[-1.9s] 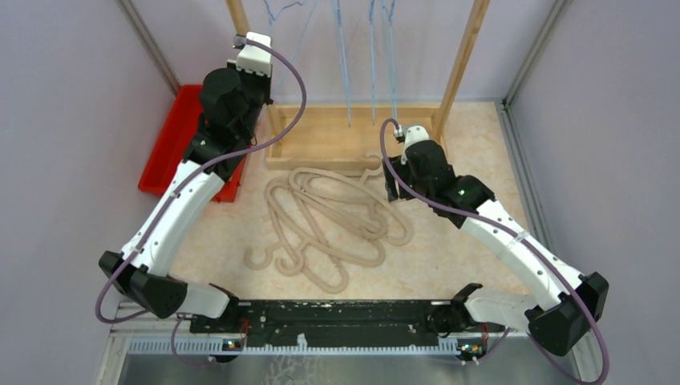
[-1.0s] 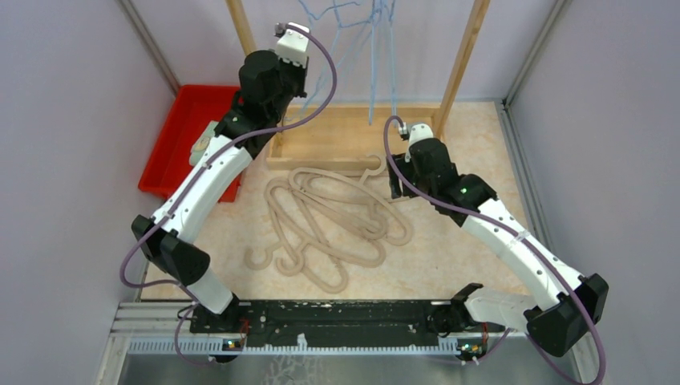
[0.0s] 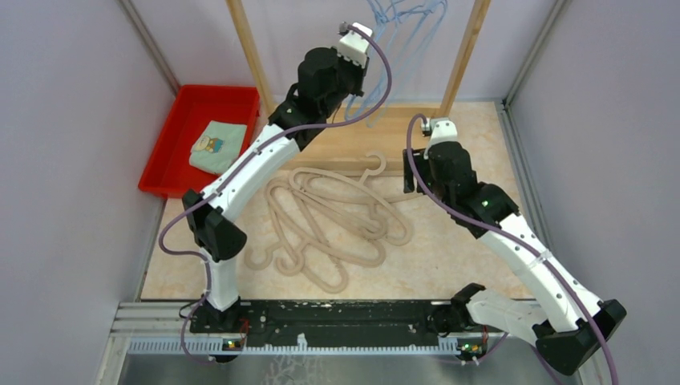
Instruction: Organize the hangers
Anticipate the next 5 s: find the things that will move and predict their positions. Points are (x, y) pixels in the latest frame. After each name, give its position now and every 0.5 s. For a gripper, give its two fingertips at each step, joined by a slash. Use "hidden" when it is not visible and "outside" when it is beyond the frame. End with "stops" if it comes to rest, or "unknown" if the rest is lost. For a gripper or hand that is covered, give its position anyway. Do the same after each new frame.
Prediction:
blue wire hanger: (379, 50) (410, 50) (429, 55) (434, 49) (421, 48) (419, 53) (421, 53) (420, 51) (426, 53) (432, 54) (434, 55)
blue wire hanger: (387, 50) (415, 50) (433, 54) (437, 49) (425, 48) (423, 53) (426, 54) (423, 51) (430, 53) (438, 54) (440, 55)
blue wire hanger: (395, 50) (421, 50) (438, 53) (442, 49) (431, 48) (427, 53) (432, 55) (427, 51) (435, 53) (444, 54) (446, 55)
blue wire hanger: (404, 52) (427, 50) (443, 53) (446, 49) (437, 48) (432, 53) (438, 56) (432, 52) (440, 53) (450, 55) (453, 55)
robot's left gripper: (368, 64)/(368, 64) (403, 66)/(403, 66) (426, 77)/(426, 77) (418, 106)/(438, 127) (401, 95)/(425, 121) (343, 132)/(368, 150) (289, 154)/(316, 159) (289, 163)/(316, 166) stops
robot's right gripper: (407, 172)/(435, 168) (414, 160)/(449, 157) (414, 156)/(453, 154) (414, 156)/(453, 153) (414, 156)/(454, 153) (409, 160)/(448, 154) (382, 204)/(411, 192) (386, 221)/(412, 214) (387, 218)/(409, 213) (398, 216)/(400, 215) (398, 197)/(400, 196)

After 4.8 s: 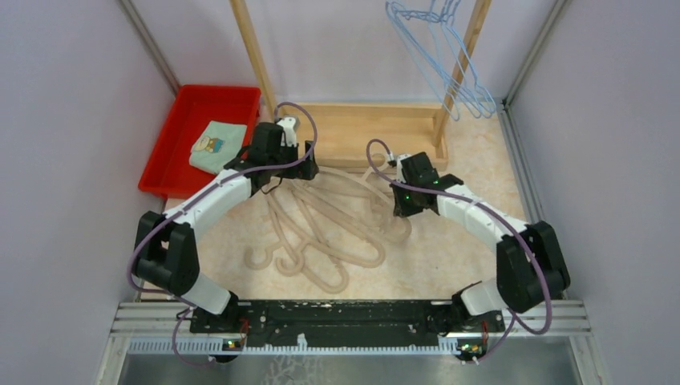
blue wire hanger: (441, 55) (437, 55) (433, 55) stops
blue wire hanger: (447, 55) (443, 55) (438, 55) (436, 53) stops
blue wire hanger: (455, 55) (449, 55) (443, 55) (441, 53) stops
beige plastic hanger: (357, 195) (356, 172) (355, 148) (353, 119) (348, 86) (352, 58) (358, 47) (352, 64) (357, 44) (370, 33) (380, 34)
robot's left gripper: (291, 166)/(317, 169) (293, 165)/(319, 168) (291, 147)/(317, 149) (287, 139)/(314, 141) (279, 123)/(307, 127) (282, 126)/(310, 129) (284, 127)/(312, 131) (286, 133)/(313, 136) (287, 135)/(314, 139) stops
robot's right gripper: (399, 212)/(401, 211) (397, 188)/(399, 187) (407, 159)/(410, 158) (391, 156)/(394, 155) (394, 104)/(397, 103) (390, 96)/(393, 94) (403, 77)/(406, 75) (397, 103)/(400, 102) (404, 97)/(407, 96) (408, 76)/(411, 75) (406, 76)/(409, 74)

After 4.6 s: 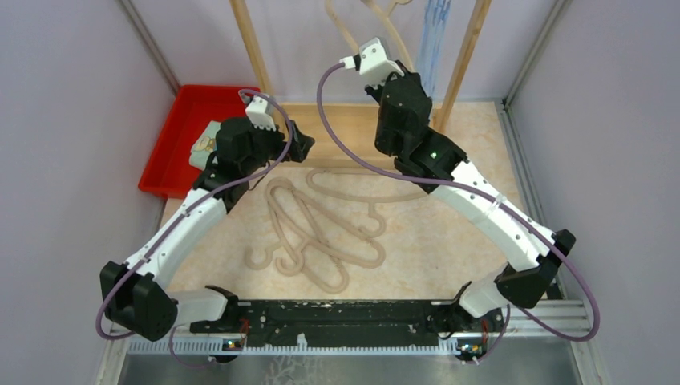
blue wire hanger: (433, 51) (434, 51) (435, 51) (436, 51) (441, 55) (445, 56) (448, 55) (443, 56) (438, 56) stops
blue wire hanger: (437, 51) (438, 51) (439, 51) (440, 51) (447, 56) (450, 56) (453, 55) (448, 56) (443, 57) stops
beige plastic hanger: (374, 32) (383, 35) (392, 38) (400, 40) (392, 44) (397, 49) (401, 49) (395, 50) (388, 50) (390, 50) (396, 50)
beige plastic hanger: (318, 231) (318, 231) (318, 231) (318, 231) (318, 231) (318, 231) (318, 230) (320, 225) (322, 220) (322, 206) (320, 180)
robot's left gripper: (285, 135)/(312, 139) (282, 139)/(309, 143) (281, 140)/(308, 144) (286, 145)/(312, 148) (289, 156)/(316, 157) (287, 162)/(313, 161) (242, 164)/(267, 155) (233, 172)/(258, 161) (234, 175)/(259, 164) (235, 176)/(260, 166) (231, 168)/(257, 158)
robot's right gripper: (411, 75)/(414, 73) (407, 75)/(411, 73) (404, 78)/(416, 73) (397, 90)/(434, 75) (360, 134)/(391, 105) (358, 205)/(377, 183) (332, 238)/(344, 219) (341, 262)/(352, 247) (345, 252)/(347, 250) (339, 234)/(341, 233) (340, 203)/(342, 202)

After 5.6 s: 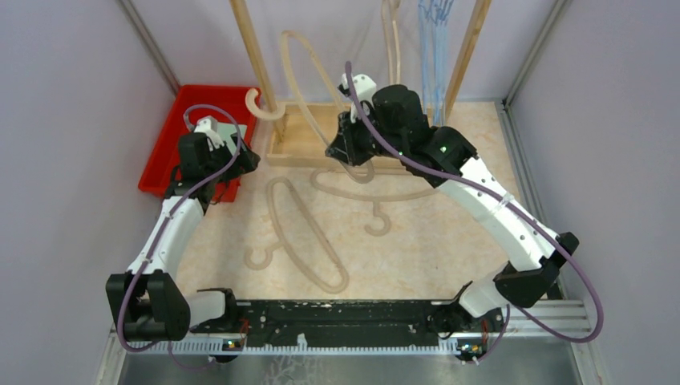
beige plastic hanger: (392, 50) (392, 50) (393, 50) (397, 49) (403, 49) (409, 49) (406, 48) (418, 47) (404, 49) stops
beige plastic hanger: (316, 107) (304, 53) (324, 37) (350, 37) (370, 41) (364, 47) (372, 47) (364, 50) stops
robot's left gripper: (232, 166)/(258, 157) (234, 167)/(259, 158) (234, 167)/(260, 159) (236, 169)/(261, 160) (239, 170)/(263, 162) (239, 171)/(264, 162) (239, 172)/(264, 164) (241, 175)/(266, 166) (244, 177)/(268, 169) (245, 178)/(268, 170) (241, 171)/(265, 162)
robot's right gripper: (330, 150)/(332, 149) (305, 92)/(307, 92) (312, 59)/(313, 60) (326, 68)/(328, 69) (355, 63)/(357, 64) (355, 65)/(371, 80) (349, 85)/(378, 92) (377, 132)/(413, 127) (367, 190)/(394, 174) (363, 220)/(383, 203) (315, 234)/(330, 214)

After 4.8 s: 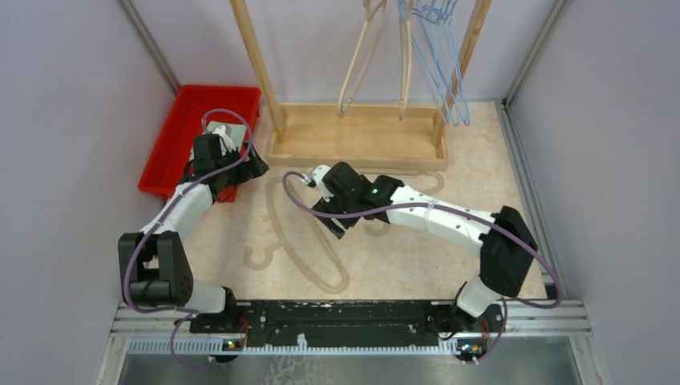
beige plastic hanger: (300, 239) (300, 239) (300, 239) (300, 239) (316, 230) (330, 207) (313, 160) (269, 93) (272, 53) (302, 34) (325, 38)
robot's right gripper: (331, 229)/(347, 210) (307, 255)/(320, 236) (290, 277)/(301, 258) (294, 274)/(302, 264) (313, 266)/(314, 265) (336, 223)/(338, 222) (307, 193)/(308, 193) (252, 119)/(253, 119) (258, 79)/(260, 79) (281, 48)/(282, 48) (305, 53)/(306, 54)

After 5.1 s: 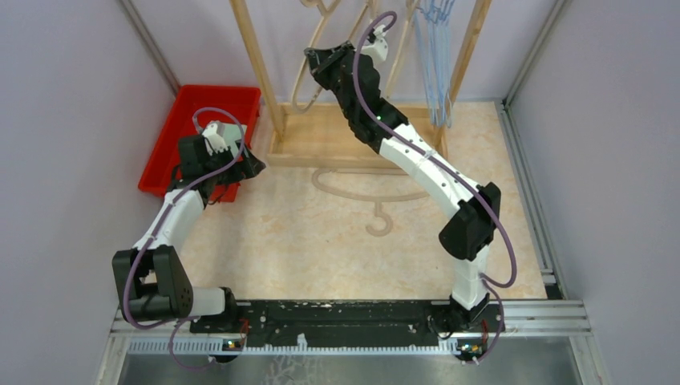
blue wire hanger: (442, 56) (441, 56) (444, 56) (446, 56) (451, 56) (453, 56) stops
beige plastic hanger: (401, 50) (402, 50) (404, 50) (407, 50) (406, 50) (407, 50) (407, 50) (420, 49) stops
beige plastic hanger: (327, 39) (320, 44) (318, 52) (317, 50) (322, 52) stops
robot's left gripper: (241, 171)/(264, 165) (241, 171)/(264, 165) (241, 173)/(265, 167) (247, 178)/(270, 172) (255, 178)/(279, 173) (280, 180)/(305, 183) (308, 188)/(327, 206) (347, 171)/(353, 193) (347, 188)/(350, 211) (350, 189)/(353, 212) (355, 201)/(355, 201)
robot's right gripper: (310, 53)/(311, 54) (313, 57)/(328, 72) (307, 120)/(332, 126) (361, 205)/(394, 203) (395, 218)/(411, 219) (387, 191)/(406, 191) (394, 172)/(415, 175) (406, 164)/(427, 169) (413, 172)/(432, 179) (417, 175)/(435, 181) (417, 178)/(434, 185)

